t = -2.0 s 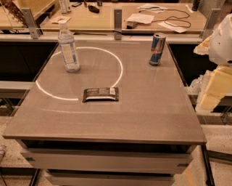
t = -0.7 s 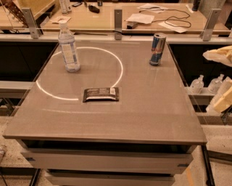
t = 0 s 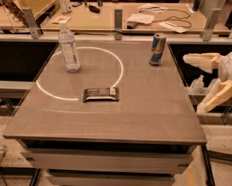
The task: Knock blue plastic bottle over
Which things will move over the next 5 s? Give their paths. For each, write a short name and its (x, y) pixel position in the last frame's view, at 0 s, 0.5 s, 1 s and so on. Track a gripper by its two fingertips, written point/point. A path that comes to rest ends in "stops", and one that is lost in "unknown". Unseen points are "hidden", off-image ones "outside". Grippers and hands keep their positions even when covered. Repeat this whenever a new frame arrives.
robot gripper with yellow fingers: (199, 111)/(184, 58) (193, 105)/(178, 56) (191, 104)/(176, 55) (169, 101)/(166, 56) (143, 92)/(152, 53) (122, 84)/(136, 48) (107, 77)/(126, 46) (92, 69)/(114, 44) (87, 66)/(110, 42) (79, 62)/(104, 39) (72, 59)/(96, 36)

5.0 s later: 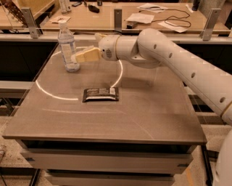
clear plastic bottle with blue label: (69, 48) (69, 48) (69, 48) (67, 48) (64, 50) (65, 47) (71, 37) (75, 34) (79, 37) (82, 39) (86, 44)
robot gripper with yellow fingers: (72, 59)/(96, 36) (65, 61)/(87, 38) (57, 62)/(78, 40) (51, 62)/(70, 41) (51, 59)/(65, 43) (55, 54)/(64, 41) (61, 45)/(69, 31) (68, 44)/(73, 26) (76, 48)/(74, 28) (84, 52)/(75, 30) (89, 57)/(78, 35)

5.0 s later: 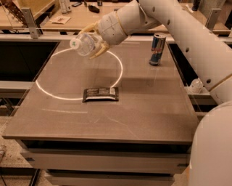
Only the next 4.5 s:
clear plastic bottle with blue label: (86, 44) (85, 46) (90, 48) (96, 52) (101, 58) (107, 65) (110, 73) (111, 75) stops
robot gripper with yellow fingers: (89, 57)/(78, 35) (89, 60)/(77, 37) (94, 61)/(81, 40) (102, 62)/(86, 44) (108, 66)/(91, 51) (114, 71)/(96, 58) (117, 77)/(100, 67) (118, 80)/(101, 69) stops

